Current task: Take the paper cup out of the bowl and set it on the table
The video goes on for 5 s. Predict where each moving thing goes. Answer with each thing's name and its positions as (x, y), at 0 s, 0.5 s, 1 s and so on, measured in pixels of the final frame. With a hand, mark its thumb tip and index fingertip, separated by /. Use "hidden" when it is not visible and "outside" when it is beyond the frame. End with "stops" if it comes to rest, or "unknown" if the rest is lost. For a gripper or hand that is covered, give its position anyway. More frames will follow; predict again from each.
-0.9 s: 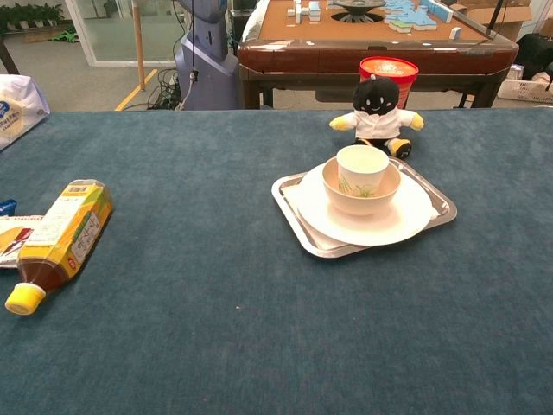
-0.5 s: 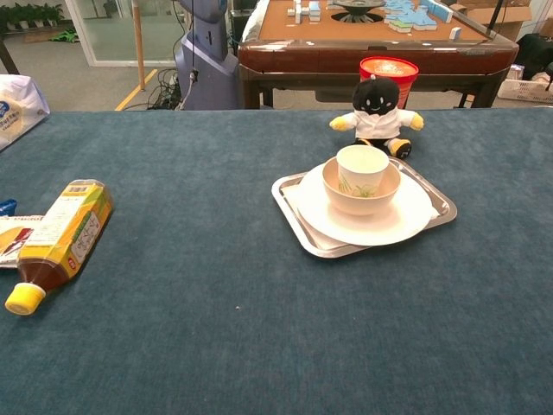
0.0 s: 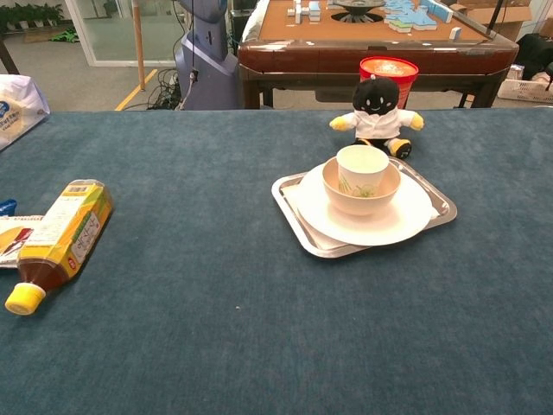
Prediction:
white paper cup with green print: (362, 173) (362, 173) (362, 173) (362, 173) (362, 173) (362, 173) (361, 173) (368, 165) (365, 151) (344, 150) (327, 179)
five-fingered robot hand: outside outside (415, 161)/(418, 147) (396, 168)/(394, 154) (388, 175)/(385, 159) (376, 181)/(373, 166) (369, 180)/(368, 169) (364, 174)/(369, 167) (357, 163)/(365, 156) (337, 162)/(346, 153) (318, 192)/(329, 182)

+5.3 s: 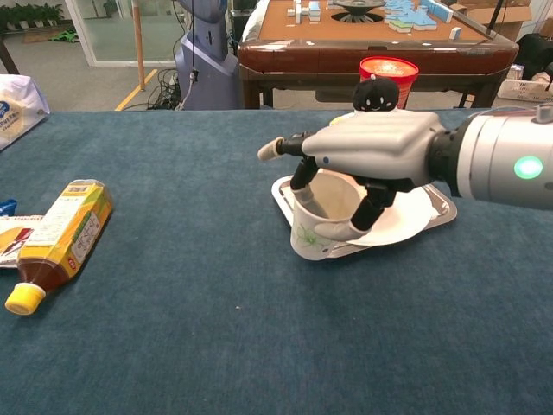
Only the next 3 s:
white paper cup with green print: (323, 214) (332, 252) (345, 258) stops
five-fingered robot hand: (315, 229)/(326, 220) (324, 276)/(330, 261) (338, 289)/(329, 260) (363, 240)/(343, 203) (469, 176)/(456, 135) outside outside

